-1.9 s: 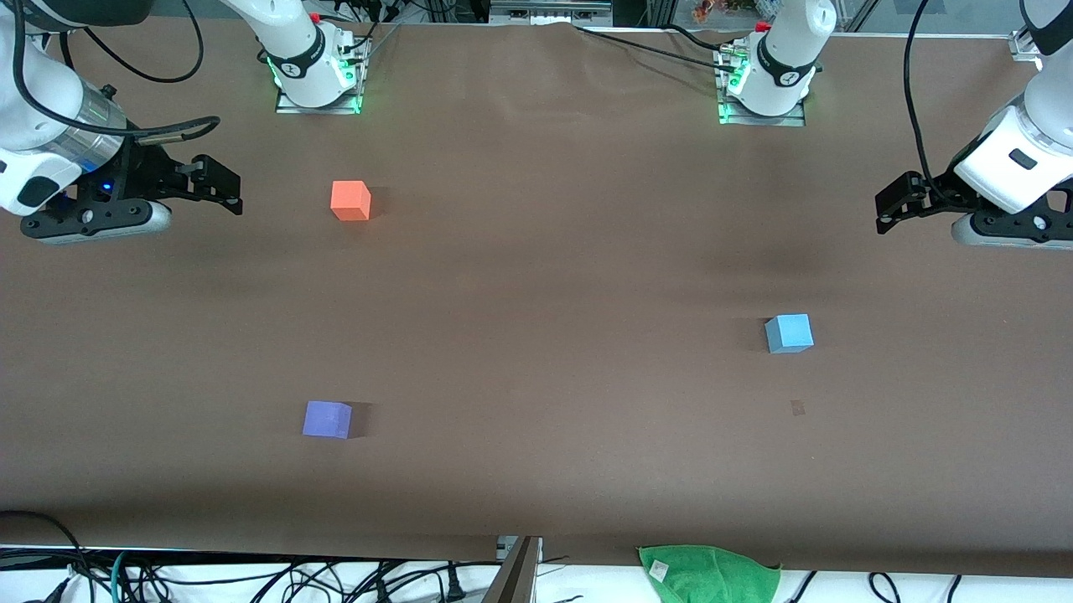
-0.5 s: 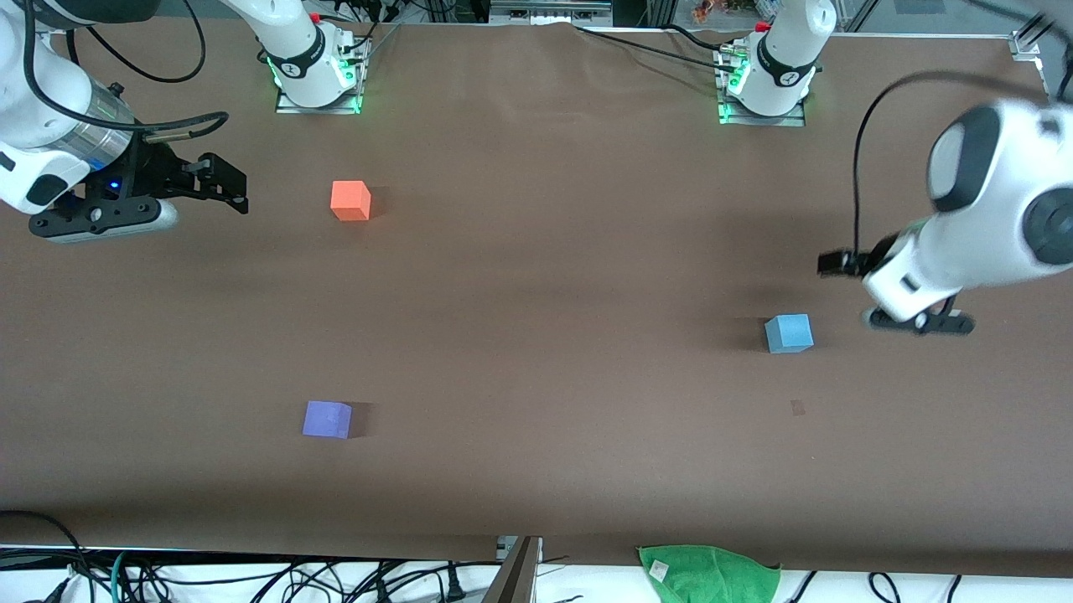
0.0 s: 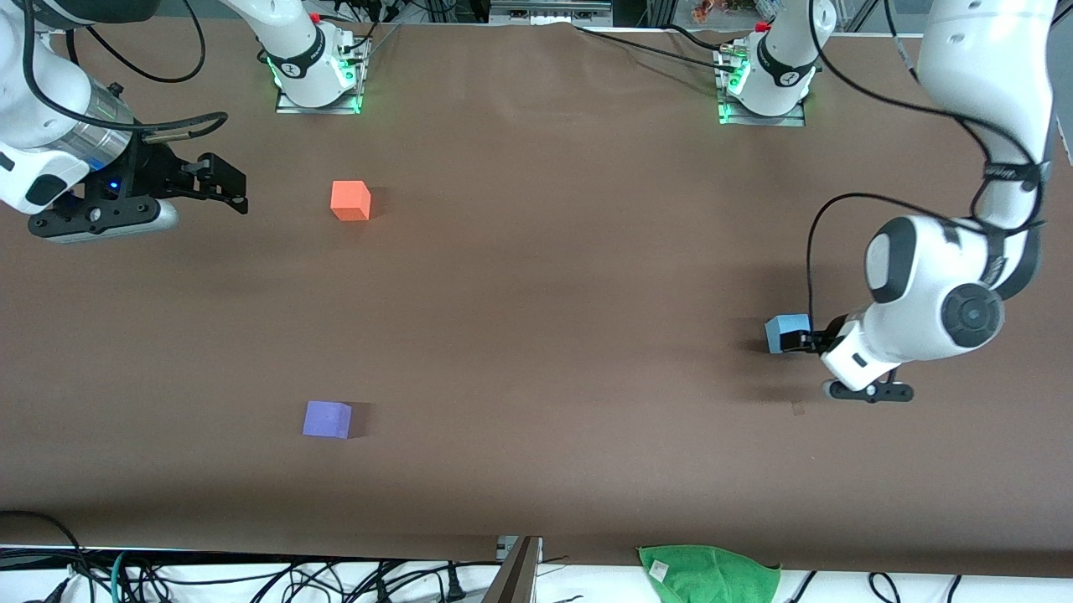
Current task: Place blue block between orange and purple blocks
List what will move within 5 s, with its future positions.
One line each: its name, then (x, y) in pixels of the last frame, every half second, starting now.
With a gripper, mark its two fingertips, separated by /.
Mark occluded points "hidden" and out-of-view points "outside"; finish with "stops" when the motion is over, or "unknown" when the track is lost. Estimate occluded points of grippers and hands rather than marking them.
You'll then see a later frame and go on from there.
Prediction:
blue block: (790, 333) (790, 333) (790, 333) (790, 333) (728, 332) (637, 315) (570, 293) hidden hidden hidden (552, 281)
robot's left gripper: (784, 346)/(832, 348) (768, 348)/(813, 350) (769, 335)/(814, 338) (771, 330)/(803, 332) (749, 333)/(776, 338) (618, 306)/(646, 312) (542, 272)/(567, 277) (556, 278)/(602, 283) (674, 242)/(734, 236) (849, 225)/(919, 225) (889, 219)/(954, 219)
robot's right gripper: (178, 218)/(243, 209) (176, 219)/(241, 209) (176, 219)/(241, 209) (176, 219)/(241, 209) (174, 219)/(240, 210) (172, 219)/(238, 210) (181, 233)/(245, 225) (194, 246)/(257, 238) (254, 257)/(312, 245) (387, 275)/(440, 280) (501, 281)/(545, 291)

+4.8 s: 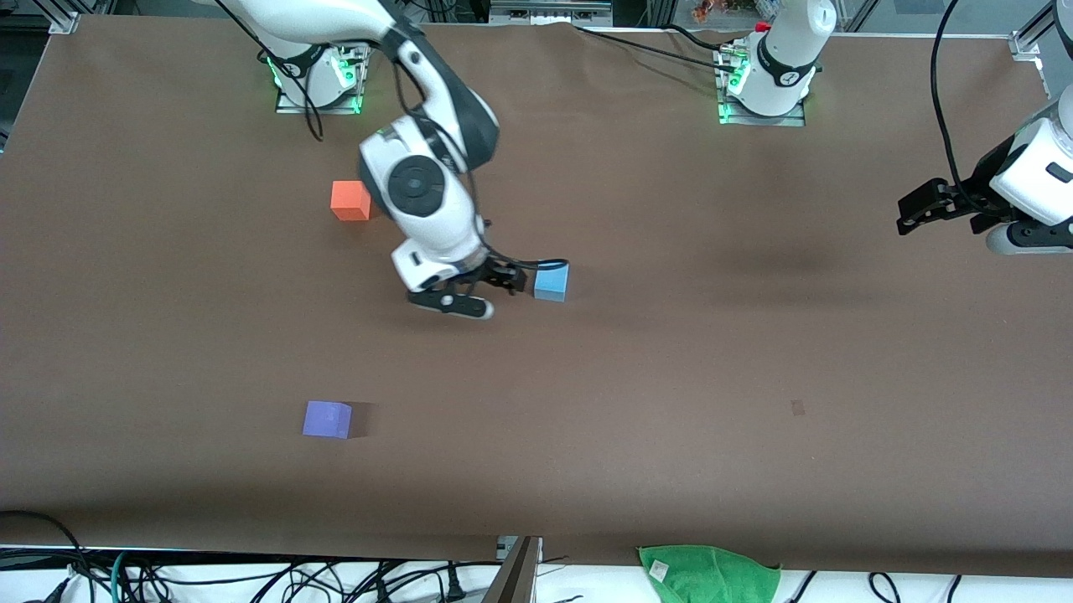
blue block: (552, 281) (552, 281) (552, 281) (552, 281) (520, 288) (419, 297) (357, 301) (347, 301) stops
robot's left gripper: (900, 228)/(968, 226) (883, 214)/(948, 215) stops
robot's right gripper: (463, 281)/(510, 290) (524, 278)/(567, 285) (526, 276)/(570, 281) (532, 276)/(567, 280) (514, 291)/(540, 294) (399, 294)/(427, 292) (328, 305)/(354, 302) (327, 306)/(353, 304) (332, 303)/(357, 303) (319, 307)/(364, 307) (278, 300)/(329, 300)

